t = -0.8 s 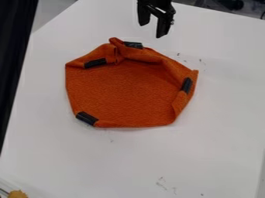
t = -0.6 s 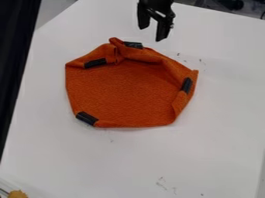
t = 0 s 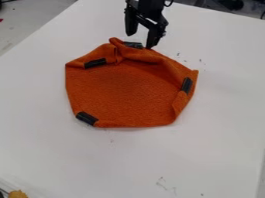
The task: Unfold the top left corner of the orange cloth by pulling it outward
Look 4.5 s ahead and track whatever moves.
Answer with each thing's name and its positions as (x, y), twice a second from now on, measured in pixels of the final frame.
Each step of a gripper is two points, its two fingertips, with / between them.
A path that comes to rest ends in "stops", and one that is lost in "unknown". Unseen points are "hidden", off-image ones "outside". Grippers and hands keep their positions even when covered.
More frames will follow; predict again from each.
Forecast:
orange cloth with black tape: (128, 86) (128, 86) (128, 86) (128, 86) (128, 86) (128, 86) (128, 86) (128, 85) (125, 83) (122, 81)
black robot gripper: (130, 35)/(148, 48) (99, 43)/(121, 54) (79, 57)/(101, 63) (80, 57)/(102, 64) (85, 58)/(106, 67) (92, 61)/(110, 69) (97, 62)/(106, 65) (101, 53)/(104, 54) (94, 50)/(97, 51) (86, 50)/(90, 51)

